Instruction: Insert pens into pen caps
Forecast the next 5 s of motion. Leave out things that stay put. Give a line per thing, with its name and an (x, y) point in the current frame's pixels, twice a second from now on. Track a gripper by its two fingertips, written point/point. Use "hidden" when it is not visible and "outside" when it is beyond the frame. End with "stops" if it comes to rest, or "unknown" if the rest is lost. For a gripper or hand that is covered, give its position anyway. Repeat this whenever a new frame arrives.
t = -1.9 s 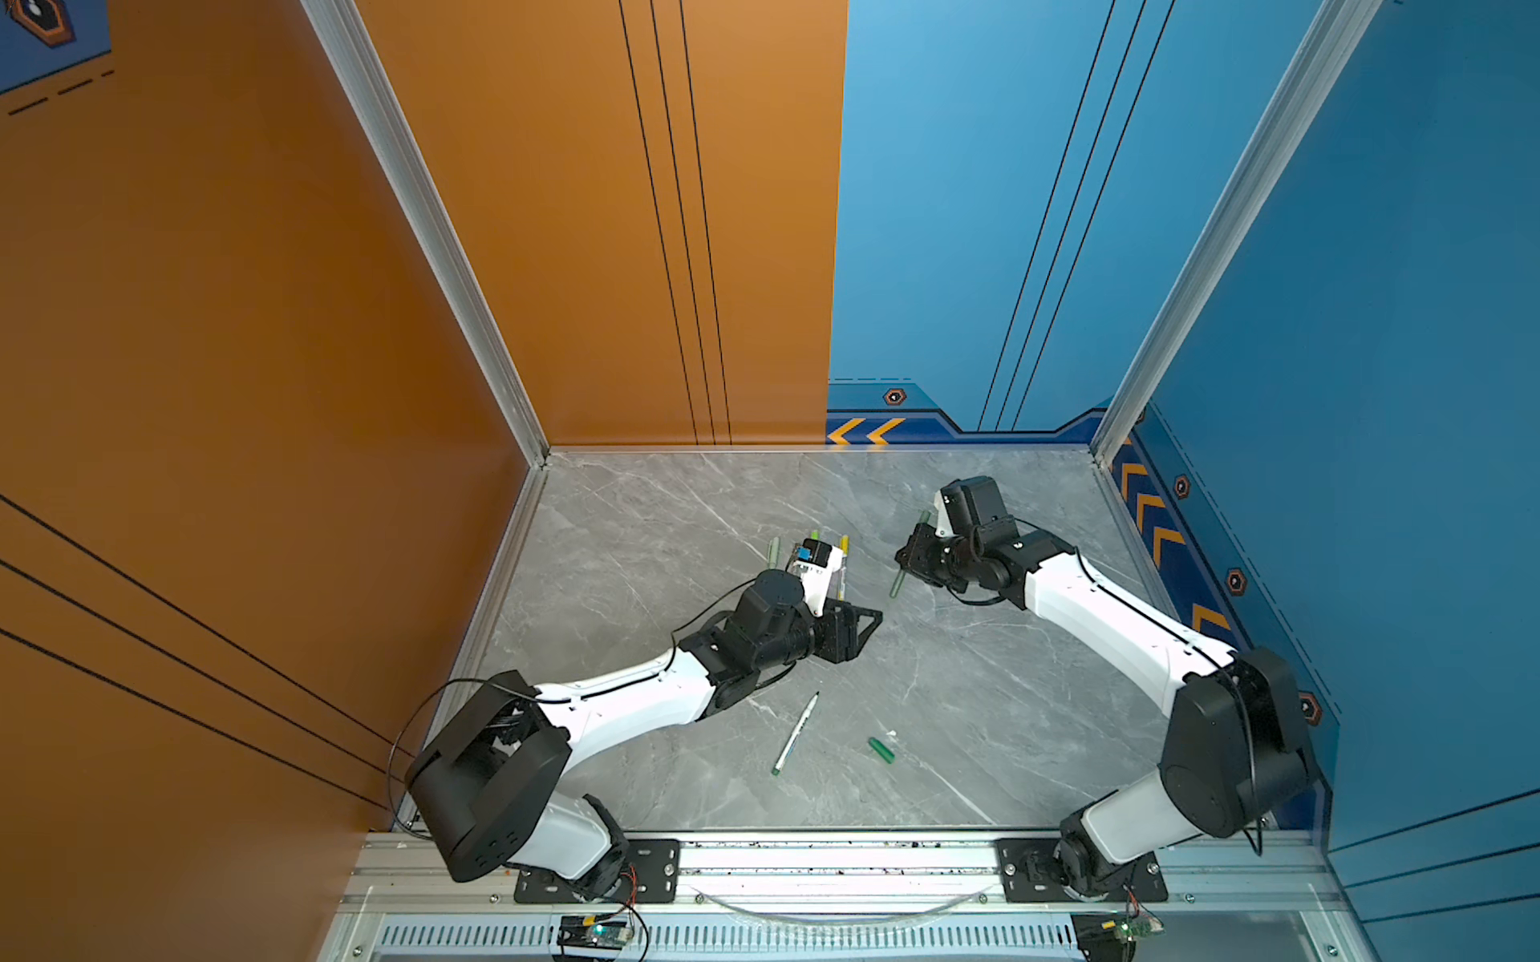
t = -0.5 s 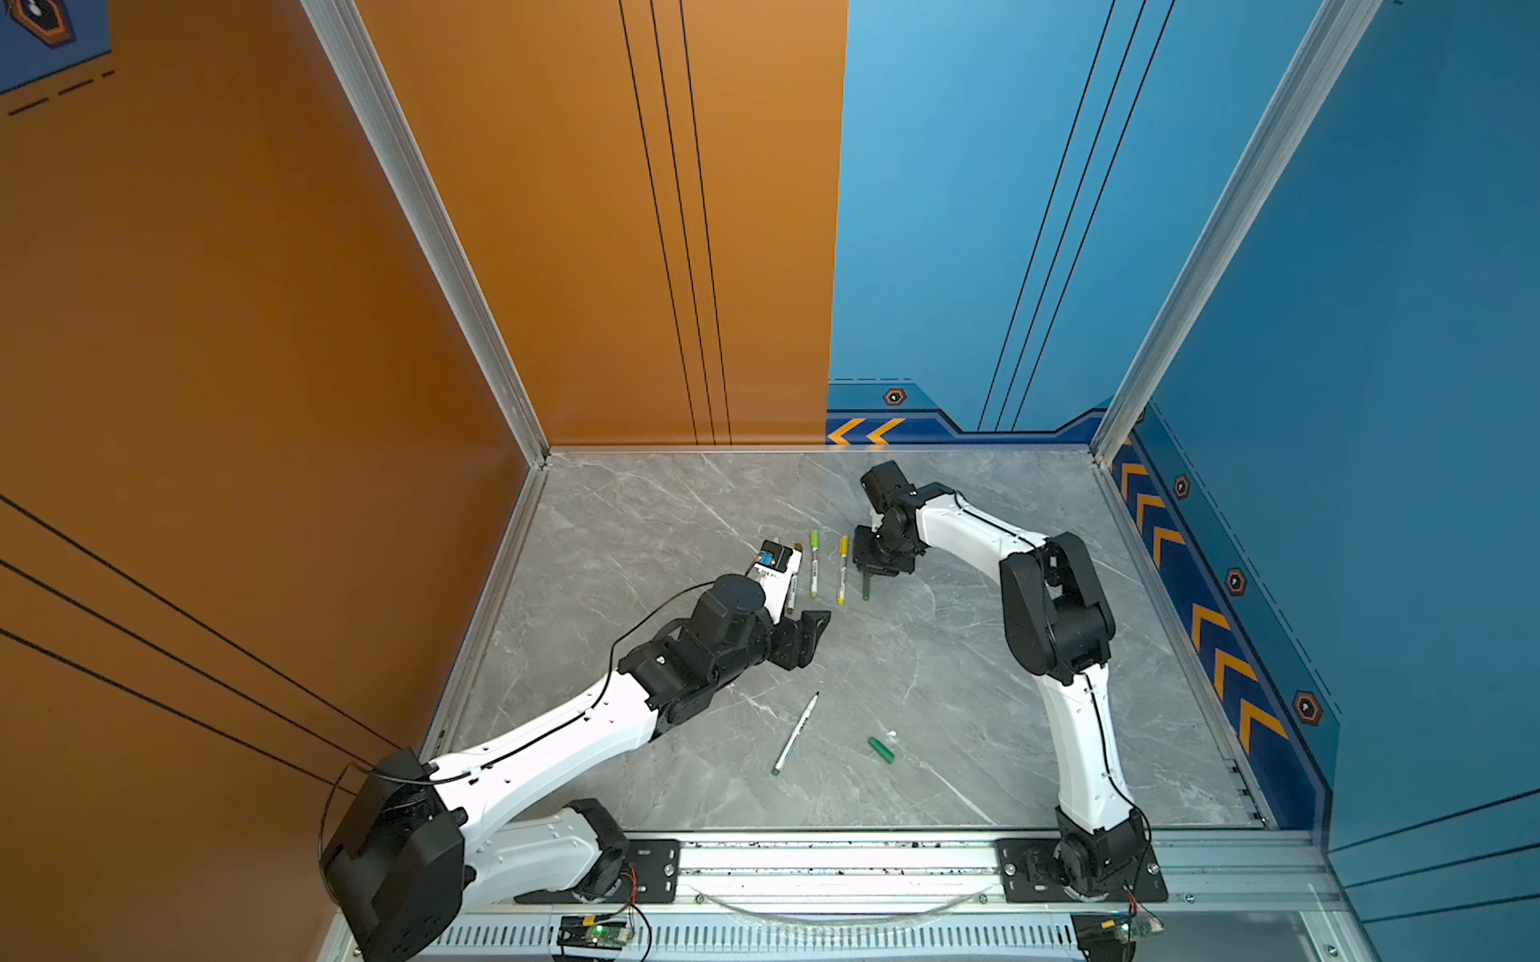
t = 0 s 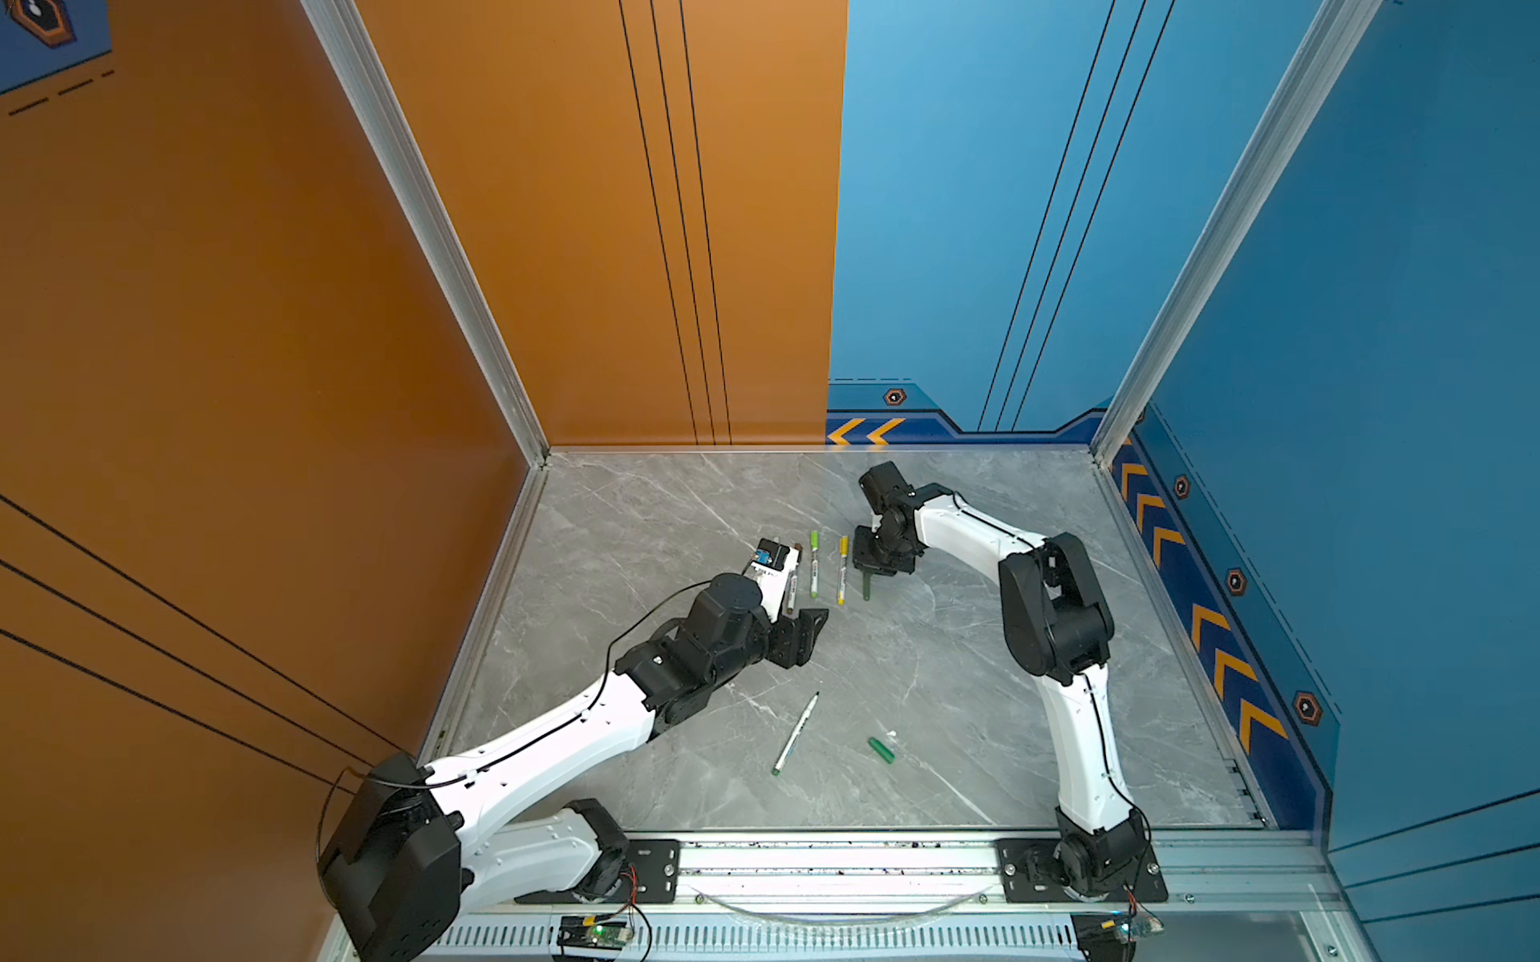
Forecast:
white marker pen: (796, 734) (796, 734) (796, 734) (796, 734) (796, 734) (796, 734) (800, 727) (823, 683) (865, 616) stops
robot's left gripper: (786, 597)/(825, 614) (784, 597)/(823, 615) (780, 601)/(819, 619) (779, 651)/(818, 671) (778, 721)/(811, 745) (788, 733)/(805, 746) (806, 728)/(809, 731) (827, 673)/(830, 675) (864, 616)/(867, 618) stops
robot's right gripper: (865, 568)/(870, 569) (866, 569)/(870, 570) (861, 568)/(882, 572) (871, 557)/(896, 562) (898, 597)/(925, 602) (894, 594)/(920, 598) (894, 591)/(919, 597) (916, 571)/(940, 585) (879, 570)/(905, 583) (857, 596)/(872, 603) (861, 596)/(864, 597)

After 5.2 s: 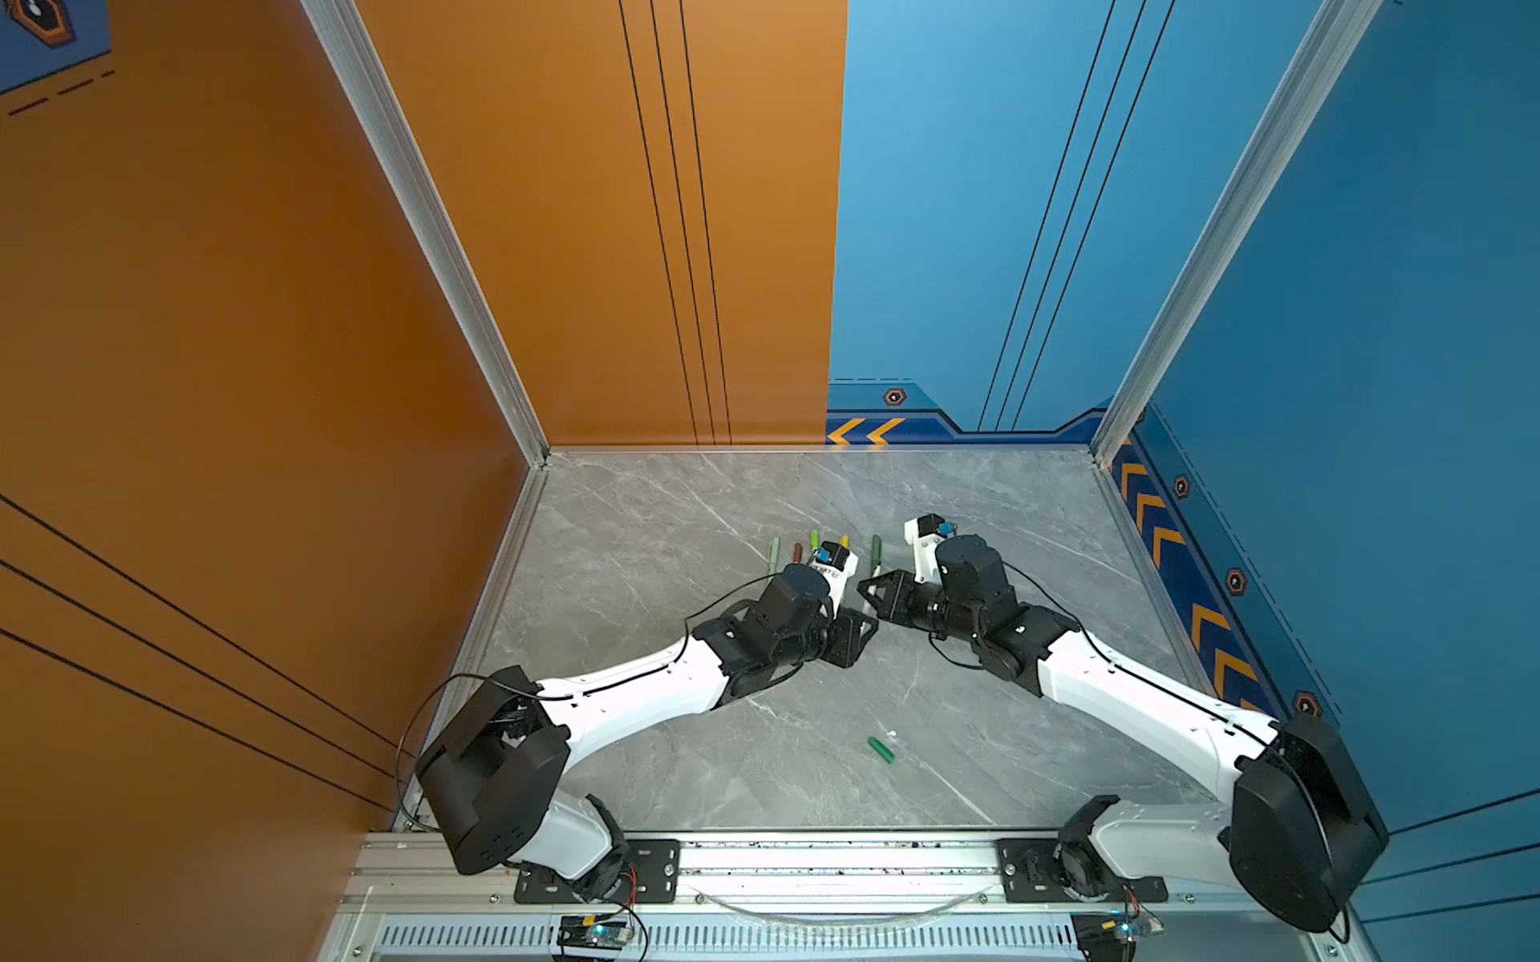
white marker pen: (861, 618) (859, 623) (859, 620) (815, 614) (787, 612) stops
robot's left gripper: (859, 621)/(878, 628) (860, 631)/(868, 634) (863, 632)/(867, 634) (817, 633)/(821, 635) (786, 637)/(791, 639) stops
robot's right gripper: (861, 587)/(864, 588) (861, 582)/(864, 583) (859, 585)/(868, 587) (874, 656)/(902, 657) (840, 769)/(874, 756) (849, 763)/(885, 757) (873, 733)/(910, 734) (874, 726)/(900, 724) (873, 734)/(903, 730) (886, 734)/(911, 732) (891, 744)/(926, 743)

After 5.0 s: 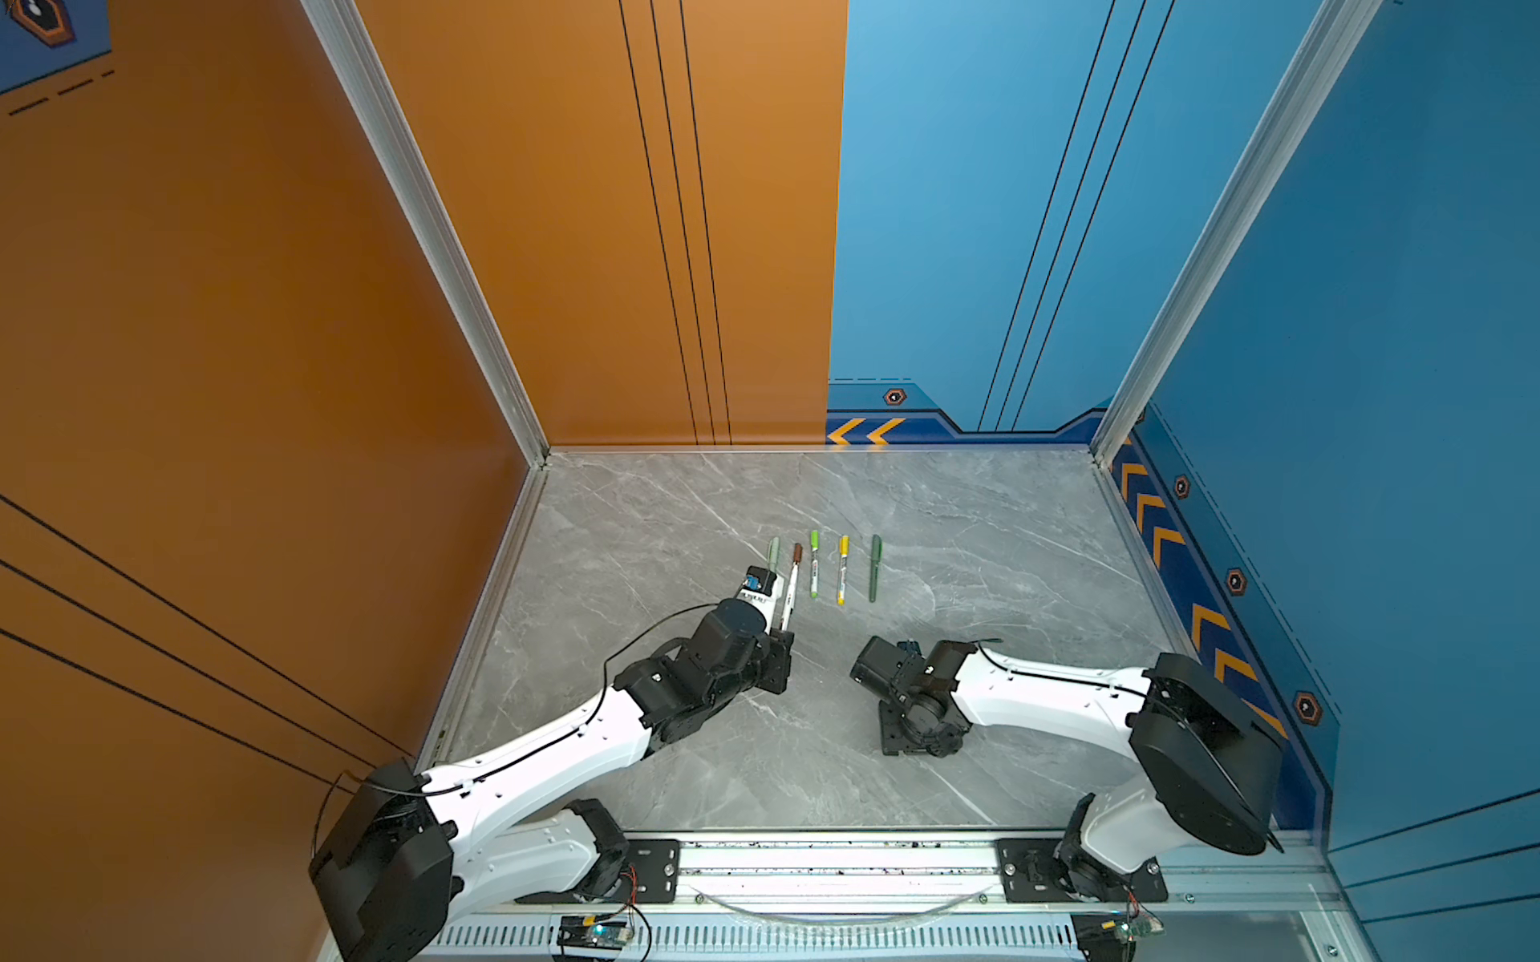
white marker pen: (784, 613) (784, 613) (789, 611) (812, 621) (834, 632) (857, 642) stops
robot's left gripper: (786, 637)/(791, 638) (786, 636)/(791, 637) (788, 636)/(792, 637) (790, 633)/(795, 635) (805, 643)/(810, 645) (848, 673)/(852, 676) stops
robot's right gripper: (891, 744)/(926, 743) (900, 735)/(916, 736) (901, 723)/(907, 723) (894, 715)/(899, 715) (909, 655)/(914, 657) (918, 582)/(922, 585) (894, 579)/(898, 582) (885, 581)/(889, 584) (879, 585)/(883, 587) (884, 570)/(888, 573) (884, 572)/(888, 575)

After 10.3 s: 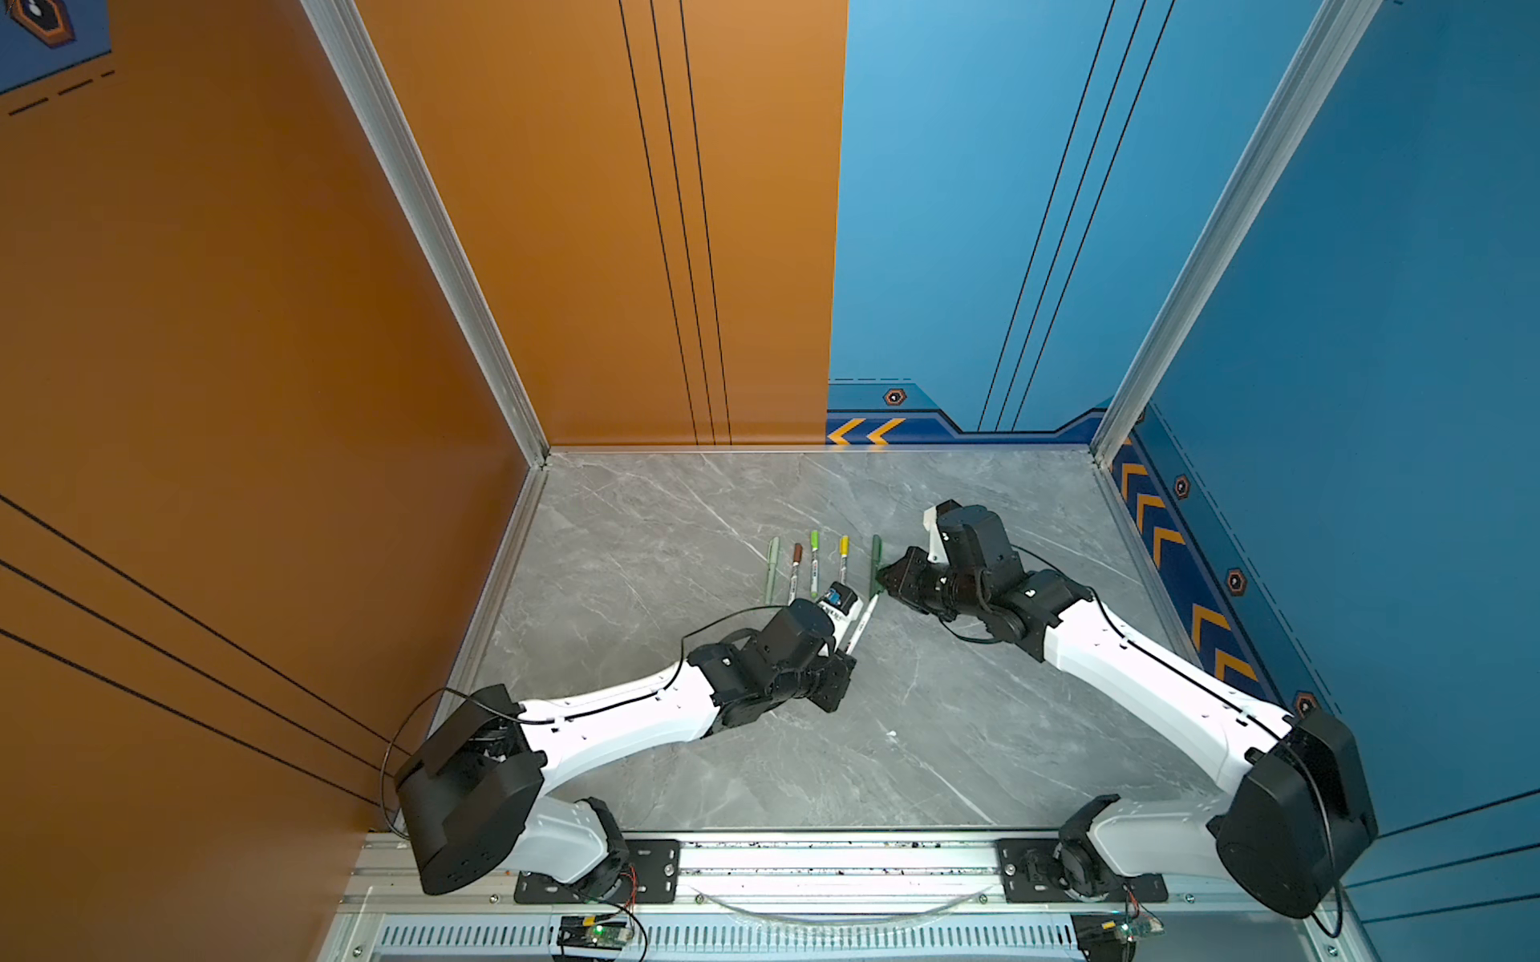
white marker pen: (857, 633) (857, 633) (856, 633) (855, 634) (855, 634) (855, 632) (848, 627) (837, 620) (827, 616) (837, 602) (848, 593)
green pen cap: (883, 582) (882, 582) (880, 583) (876, 588) (873, 592) (872, 593) (865, 593) (856, 590) (846, 587) (854, 566) (862, 553)
robot's left gripper: (848, 661)/(852, 664) (848, 661)/(852, 664) (848, 661)/(852, 664) (847, 662)/(851, 664) (849, 662)/(854, 664) (851, 656)/(855, 659) (847, 653)/(852, 656) (837, 649)/(842, 651) (824, 648)/(829, 649) (838, 630)/(843, 632) (865, 609)/(869, 611)
robot's right gripper: (880, 576)/(884, 578) (880, 572)/(883, 574) (878, 576)/(882, 578) (872, 585)/(876, 587) (869, 590)/(873, 592) (867, 591)/(871, 593) (860, 595)/(864, 597) (846, 593)/(850, 595) (833, 593)/(837, 595) (848, 570)/(851, 572) (863, 556)/(875, 562)

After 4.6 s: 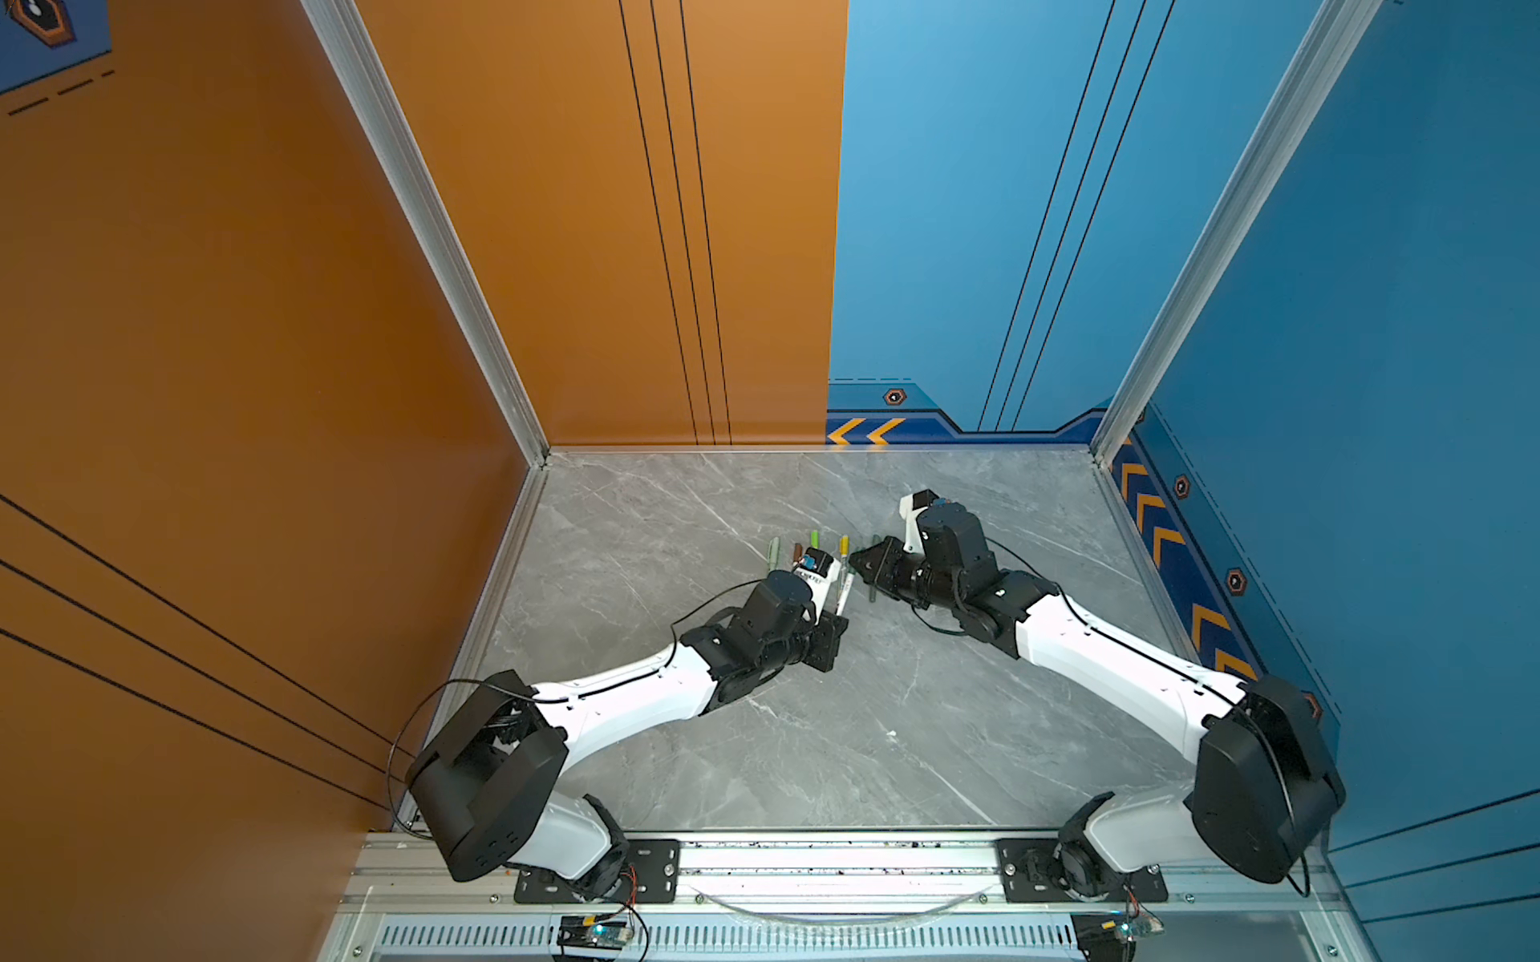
white marker pen: (840, 599) (850, 592) (859, 587) (863, 589) (901, 589) (918, 581) (907, 572) stops
green pen cap: (857, 560) (863, 551) (869, 544) (870, 547) hidden hidden hidden (902, 544) stops
robot's left gripper: (843, 623)/(847, 625) (866, 609)/(870, 611) (865, 612)/(870, 614) (865, 614)/(870, 616) (847, 614)/(870, 622) (796, 602)/(828, 615) (770, 602)/(803, 613) (743, 595)/(778, 603) (587, 574)/(629, 560) (586, 598)/(629, 586) (608, 586)/(663, 585)
robot's right gripper: (851, 561)/(855, 563) (863, 559)/(875, 565) (860, 574)/(864, 575) (855, 579)/(859, 580) (906, 575)/(911, 577) (917, 570)/(922, 572) (901, 564)/(905, 566) (897, 561)/(911, 566) (989, 548)/(1018, 556) (1023, 588)/(1054, 594) (1010, 576)/(1055, 582)

